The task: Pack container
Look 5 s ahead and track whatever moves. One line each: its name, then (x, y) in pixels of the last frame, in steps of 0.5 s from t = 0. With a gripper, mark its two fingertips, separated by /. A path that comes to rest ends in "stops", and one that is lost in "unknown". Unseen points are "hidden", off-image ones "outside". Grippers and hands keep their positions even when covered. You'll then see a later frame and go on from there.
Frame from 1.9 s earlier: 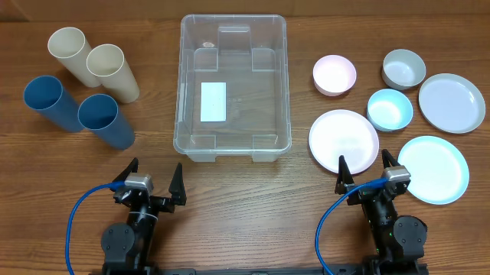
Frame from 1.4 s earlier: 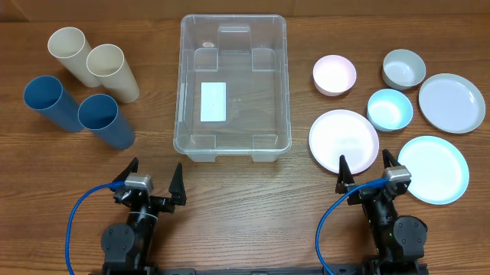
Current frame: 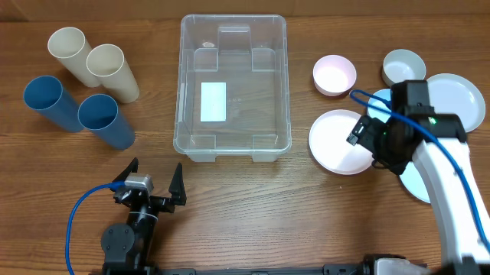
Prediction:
pink plate: (344, 141) (344, 141) (344, 141) (341, 143) (344, 128) (316, 91) (237, 83) (233, 109) (237, 113) stops
robot's right gripper: (349, 139)/(382, 158) (356, 153)/(379, 173) (358, 167)/(370, 178) (361, 174)/(361, 174) (375, 151)/(375, 151) (347, 100)/(347, 100) (268, 92)/(268, 92) (259, 112)/(271, 112) (249, 103)/(263, 102) (367, 77)/(391, 88) (468, 152)/(485, 172)

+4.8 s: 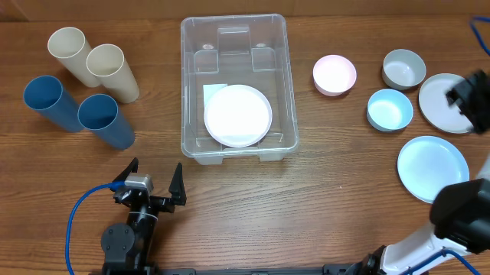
light blue plate: (433, 170) (433, 170) (432, 168) (428, 166) (423, 154) (403, 114) (274, 82) (233, 98) (237, 114) stops
robot's right gripper: (449, 104)/(470, 123) (464, 188)/(479, 209) (438, 198)/(449, 217) (441, 203)/(441, 203) (446, 187)/(446, 187) (426, 131)/(426, 131) (294, 86)/(294, 86) (265, 104)/(265, 104) (264, 113)/(270, 114) (284, 78)/(297, 81) (457, 104)/(468, 120)

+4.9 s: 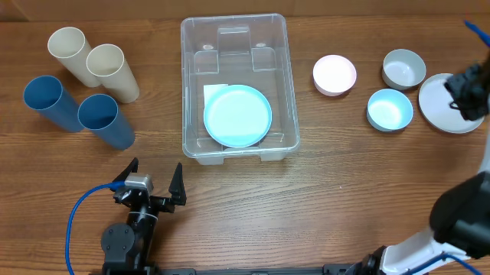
grey plate: (452, 103) (452, 103) (449, 105) (467, 63) (304, 45) (252, 72) (240, 108) (237, 115) stops
light blue bowl: (390, 110) (390, 110) (390, 110) (390, 110) (390, 110) (390, 110) (390, 110) (390, 110) (387, 112) (386, 89) (336, 40)
robot's right gripper: (451, 92)/(463, 108) (451, 127)/(459, 141) (448, 137)/(450, 141) (482, 106)/(482, 106) (338, 39)/(338, 39) (277, 110)/(277, 110) (255, 120)/(281, 117) (341, 52)/(373, 62) (393, 115)/(413, 130) (394, 136)/(394, 136) (319, 19)/(319, 19)

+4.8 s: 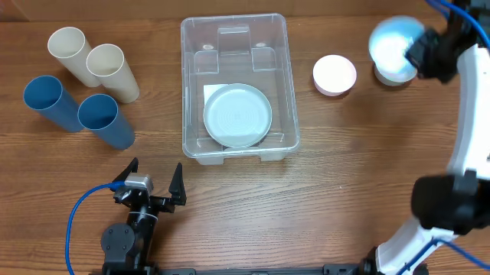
light blue bowl: (397, 45) (243, 31) (244, 54) (244, 65) (244, 66) hidden hidden (262, 63) stops
pink bowl: (335, 75) (335, 75) (335, 75) (335, 75) (335, 75) (335, 75) (335, 75) (335, 75) (335, 75) (332, 78) (285, 25)
robot's right gripper: (408, 56)/(408, 56) (269, 38)/(269, 38) (271, 54)/(276, 54) (251, 60)/(260, 59) (219, 75)/(228, 73) (219, 86)/(227, 84) (233, 75)/(242, 74) (226, 43)/(241, 40) (350, 70)/(368, 80) (349, 96)/(349, 96) (323, 24)/(323, 24)

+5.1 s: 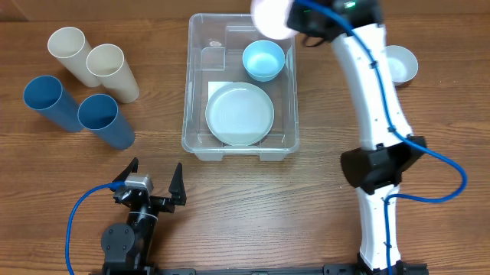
pink bowl: (276, 15) (259, 45) (261, 60) stops
grey bowl: (396, 66) (396, 66) (396, 66) (395, 66) (390, 59) (374, 14) (280, 32) (261, 52) (261, 56) stops
robot's right gripper: (296, 21)/(296, 21) (268, 47)/(293, 51) (290, 28)/(322, 33) (402, 62)/(425, 80) (397, 93)/(400, 95) (393, 29)/(393, 29) (284, 43)/(284, 43) (270, 50)/(303, 51) (281, 54)/(281, 54) (280, 66)/(280, 66) (330, 13)/(368, 25)

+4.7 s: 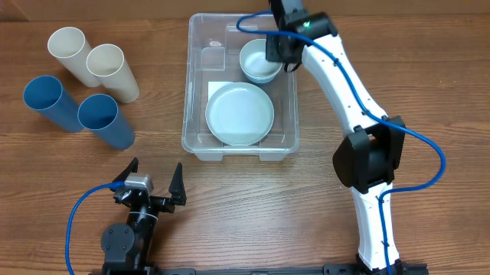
dark blue cup: (106, 121) (106, 121) (106, 121) (106, 121) (106, 121) (108, 118) (135, 64) hidden hidden hidden hidden
robot's left gripper: (139, 159)/(179, 163) (139, 159)/(179, 163) (139, 159)/(179, 163) (115, 123)/(164, 130) (126, 94)/(166, 91) (128, 116)/(145, 112) (151, 66)/(151, 66) (217, 28)/(217, 28) (225, 49)/(225, 49) (214, 24)/(230, 26) (186, 19)/(219, 22)
robot's right gripper: (281, 57)/(282, 57) (400, 16)/(437, 38) (461, 26)/outside stops

